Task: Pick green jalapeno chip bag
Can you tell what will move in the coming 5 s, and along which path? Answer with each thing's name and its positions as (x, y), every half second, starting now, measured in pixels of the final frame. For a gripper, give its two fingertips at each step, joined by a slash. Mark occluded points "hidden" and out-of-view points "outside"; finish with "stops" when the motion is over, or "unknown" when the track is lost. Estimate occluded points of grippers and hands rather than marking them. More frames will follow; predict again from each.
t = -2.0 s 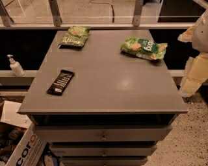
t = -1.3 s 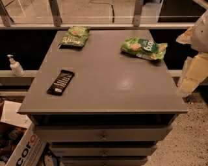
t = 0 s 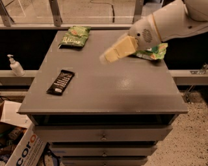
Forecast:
robot gripper with yellow fingers: (102, 60)/(120, 39) (103, 61)/(120, 39) (102, 66)/(120, 44) (94, 58)/(114, 37) (83, 47)/(107, 26) (83, 50)/(106, 25) (82, 56)/(100, 25) (77, 59)/(96, 29) (73, 62)/(92, 34) (69, 61)/(89, 35) (60, 57)/(84, 35)

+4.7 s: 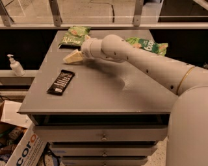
robot gripper with yellow fingers: (65, 61)/(86, 36) (58, 55)/(83, 35) (54, 51)/(81, 32) (53, 48)/(80, 26) (55, 47)/(82, 23) (57, 46)/(85, 23) (58, 45)/(88, 25) (60, 44)/(90, 25) (63, 46)/(92, 26) (67, 48)/(94, 29) (68, 47)/(91, 31)

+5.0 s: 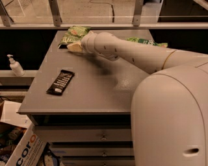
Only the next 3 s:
green jalapeno chip bag: (75, 37) (76, 35) (78, 35) (78, 34) (73, 33) (69, 30) (69, 24)
robot gripper with yellow fingers: (68, 47)/(91, 31) (73, 43)/(84, 36) (77, 41)/(82, 38) (78, 39)/(81, 36) (75, 33)/(79, 30) (73, 26)/(77, 23) (74, 19)/(77, 16)

